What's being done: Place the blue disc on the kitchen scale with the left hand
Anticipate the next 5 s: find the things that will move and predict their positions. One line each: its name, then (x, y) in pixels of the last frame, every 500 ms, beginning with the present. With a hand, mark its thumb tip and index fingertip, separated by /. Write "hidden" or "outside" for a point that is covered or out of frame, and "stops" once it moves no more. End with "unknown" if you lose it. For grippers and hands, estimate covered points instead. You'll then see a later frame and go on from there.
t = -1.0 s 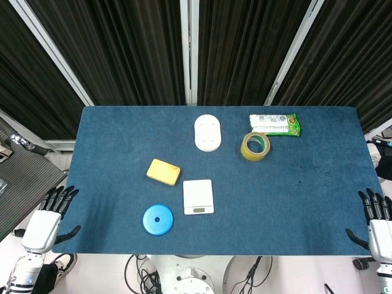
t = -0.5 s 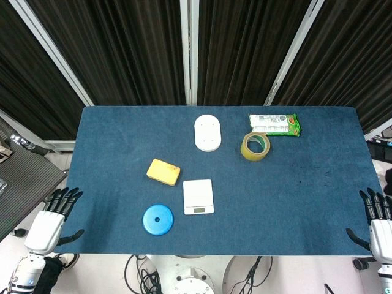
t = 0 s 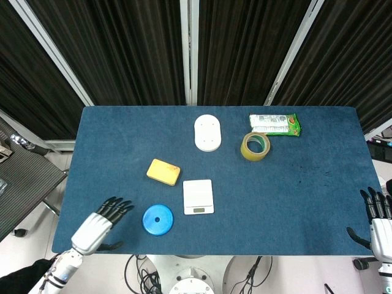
left robot hand: (123, 243)/(134, 206) (165, 236)/(182, 212) (178, 232)/(195, 208) (178, 230)/(193, 207) (181, 230)/(194, 209) (178, 230)/(192, 207) (180, 230)/(193, 208) (179, 230)/(192, 208) (170, 232)/(184, 205) (161, 237)/(175, 202) (159, 238)/(173, 203)
right robot hand: (348, 228)/(361, 190) (356, 228)/(372, 191) (360, 227)/(376, 191) (359, 227)/(374, 190) (360, 227)/(375, 192) (360, 225)/(374, 192) (359, 225)/(372, 192) stops

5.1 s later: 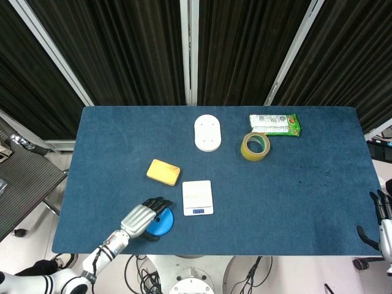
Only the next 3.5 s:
blue disc: (158, 220) (157, 221) (163, 219) (185, 209) (195, 200) (194, 197) stops
left robot hand: (159, 238)/(173, 203) (158, 238)/(170, 209) (163, 236)/(176, 206) (183, 226)/(199, 198) (194, 216)/(209, 189) (194, 213)/(208, 186) (192, 213)/(209, 183) (176, 212)/(195, 179)
right robot hand: (358, 226)/(370, 192) (358, 227)/(369, 192) (359, 227)/(370, 193) (366, 225)/(381, 191) (371, 224)/(386, 190) (369, 224)/(385, 190) (368, 224)/(383, 190) (366, 224)/(382, 190)

